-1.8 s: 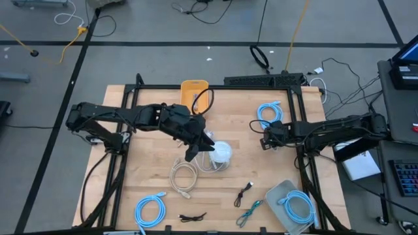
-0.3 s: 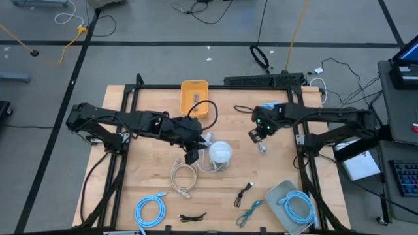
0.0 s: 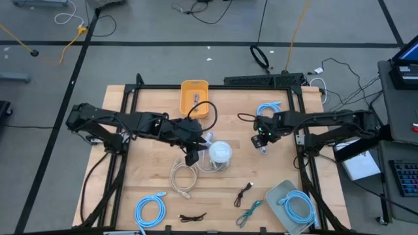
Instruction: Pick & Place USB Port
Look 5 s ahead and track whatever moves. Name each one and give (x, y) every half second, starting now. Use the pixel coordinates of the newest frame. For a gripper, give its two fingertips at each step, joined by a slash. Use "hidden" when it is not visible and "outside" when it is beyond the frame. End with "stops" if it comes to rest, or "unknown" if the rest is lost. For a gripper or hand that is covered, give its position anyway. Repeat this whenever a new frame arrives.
small silver USB cable: (262, 146) (262, 146) hidden hidden (198, 104) stops
robot's left gripper: (206, 143)/(207, 148) (206, 146)/(207, 152) (207, 145)/(208, 150) (207, 141)/(209, 147) (200, 141)/(202, 146) (193, 139)/(196, 144) stops
robot's right gripper: (259, 142)/(265, 140) (257, 145)/(262, 143) (248, 140)/(249, 140) (227, 112)/(227, 112) (201, 99)/(201, 99) (201, 102)/(201, 102) (199, 100)/(200, 100) (199, 107)/(203, 106) (249, 115)/(252, 111) (268, 131)/(272, 127) (270, 130)/(274, 126)

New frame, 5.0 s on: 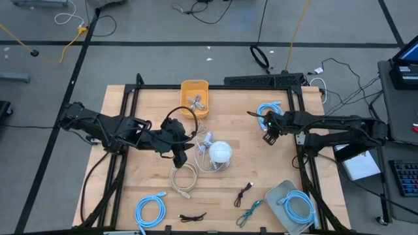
coiled blue cable: (270, 114) (270, 114) (269, 114) (269, 113) (268, 113) (265, 115) (263, 118) (263, 125) (275, 147) (289, 169) (308, 189)
robot's left gripper: (192, 140)/(195, 145) (195, 139)/(197, 144) (195, 139)/(197, 144) (196, 137)/(199, 143) (197, 136)/(199, 141) (197, 136)/(199, 141) (196, 130)/(199, 135) (221, 124)/(223, 123) (239, 141)/(240, 140) (229, 140)/(231, 140) (231, 146)/(232, 147)
robot's right gripper: (270, 130)/(274, 126) (267, 130)/(271, 126) (269, 129)/(269, 128) (257, 115)/(257, 115) (258, 115)/(263, 112) (259, 119)/(264, 117) (258, 118)/(259, 118) (254, 131)/(255, 130) (242, 152)/(242, 151) (285, 190)/(285, 189) (312, 209)/(312, 208)

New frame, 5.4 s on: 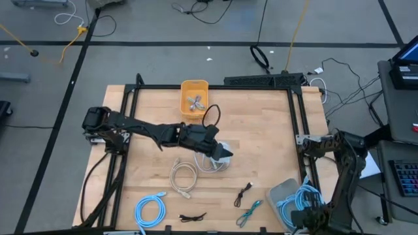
coiled blue cable: (308, 199) (312, 206) (304, 206) (296, 206) stops
robot's left gripper: (230, 153)/(233, 154) (230, 152)/(233, 153) (231, 153)/(233, 155) (229, 164)/(231, 166) (228, 167)/(230, 169) (228, 167)/(230, 169) (228, 167)/(230, 169) (228, 168)/(230, 170) (211, 169)/(212, 173) (161, 179)/(162, 185) (176, 180)/(175, 186)
robot's right gripper: (316, 221)/(316, 220) (312, 230)/(312, 230) outside (283, 223)/(283, 222) (288, 226)/(288, 226) (294, 226)/(294, 226) (291, 226)/(292, 223) (290, 223)/(292, 216) (246, 193)/(247, 186) (235, 154)/(237, 148) (232, 141)/(234, 136)

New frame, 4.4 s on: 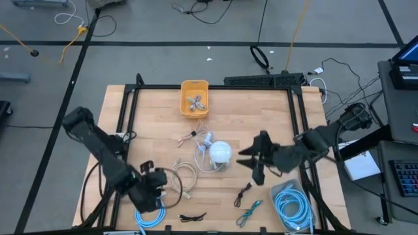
coiled beige cable: (184, 178) (184, 178) (183, 177) (182, 175) (177, 165) (192, 143) (235, 159) (261, 185) (258, 179) (255, 169) (198, 117)
robot's left gripper: (163, 183)/(164, 189) (174, 180)/(173, 186) (176, 183)/(174, 189) (176, 182)/(174, 187) (177, 185)/(177, 185) (191, 135)/(191, 136) (236, 174)/(236, 174) (261, 202)/(260, 203) (241, 195)/(240, 196) (248, 190)/(247, 191) (188, 121)/(188, 122)
robot's right gripper: (236, 161)/(238, 154) (231, 142)/(234, 136) (237, 140)/(240, 134) (240, 138)/(243, 132) (243, 138)/(247, 133) (255, 165)/(257, 159) (284, 196)/(287, 190) (277, 187)/(279, 181) (278, 165)/(279, 158) (255, 154)/(259, 147) (239, 128)/(243, 124)

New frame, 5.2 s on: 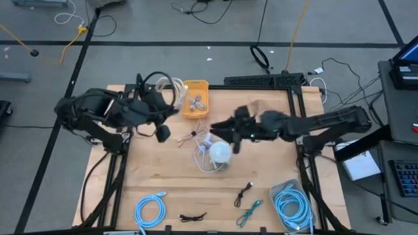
coiled beige cable: (170, 92) (174, 119) (198, 149) (202, 150) (206, 151) (208, 150) (208, 149) (209, 150) (223, 157) (252, 171) (276, 181)
robot's left gripper: (178, 110)/(178, 110) (173, 135)/(173, 135) (172, 164)/(172, 165) (181, 157)/(181, 157) (188, 165)/(188, 166) (192, 164)/(192, 164) (193, 164)/(193, 164) (197, 160)/(196, 163) (186, 143)/(186, 147) (165, 115)/(166, 120) (176, 125)/(177, 129)
robot's right gripper: (210, 128)/(211, 124) (211, 110)/(210, 109) (212, 134)/(210, 136) (212, 147)/(211, 148) (209, 139)/(207, 142) (208, 143)/(206, 145) (207, 141)/(206, 142) (206, 141)/(206, 141) (220, 144)/(220, 144) (265, 170)/(265, 170) (282, 185)/(283, 184)

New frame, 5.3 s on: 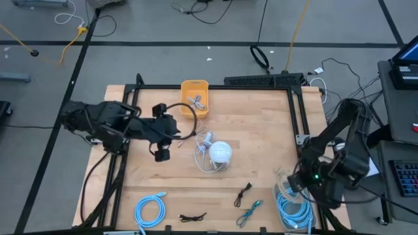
coiled beige cable: (290, 187) (287, 193) (272, 189) (270, 191) (287, 203) (291, 205) (294, 199) (296, 197) (296, 197) (296, 198) (285, 193)
robot's left gripper: (181, 132)/(181, 136) (192, 144)/(193, 148) (234, 174)/(235, 178) (244, 181)/(244, 185) (242, 187)/(242, 191) (240, 190)/(240, 193) (240, 187)/(241, 191) stops
robot's right gripper: (293, 181)/(294, 180) (289, 194)/(290, 193) (277, 187)/(278, 186) (278, 191)/(278, 190) (293, 202)/(294, 201) (303, 207)/(303, 206) (297, 196)/(298, 195) (301, 194)/(302, 193) (298, 195)/(299, 194) (300, 196)/(301, 195) (285, 195)/(286, 195)

